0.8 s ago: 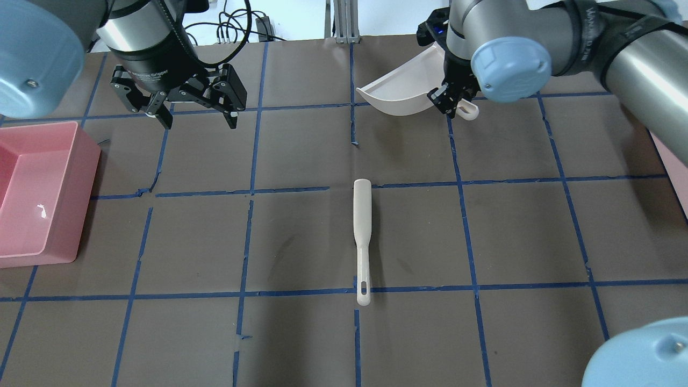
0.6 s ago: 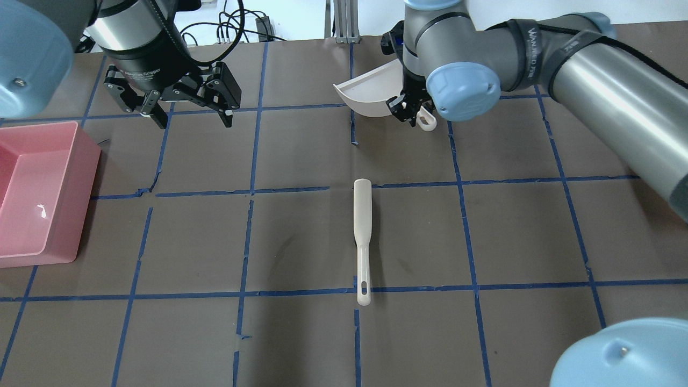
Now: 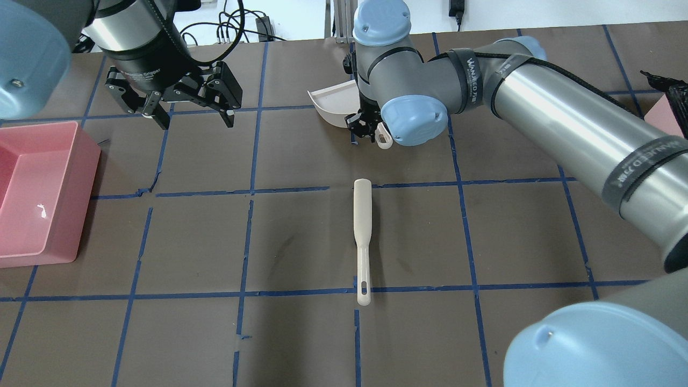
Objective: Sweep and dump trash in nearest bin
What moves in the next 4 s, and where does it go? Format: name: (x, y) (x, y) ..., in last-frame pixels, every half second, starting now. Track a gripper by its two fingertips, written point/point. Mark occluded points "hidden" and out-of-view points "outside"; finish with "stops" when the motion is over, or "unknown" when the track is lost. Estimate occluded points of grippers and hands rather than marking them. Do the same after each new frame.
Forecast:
robot's right gripper: (372, 140)/(385, 136) (353, 147)/(367, 144) (353, 150)/(366, 148) (351, 147)/(373, 143) (376, 128)/(405, 123) (420, 115)/(460, 110) (446, 116)/(499, 109) (463, 118)/(517, 111) (466, 116)/(522, 108)

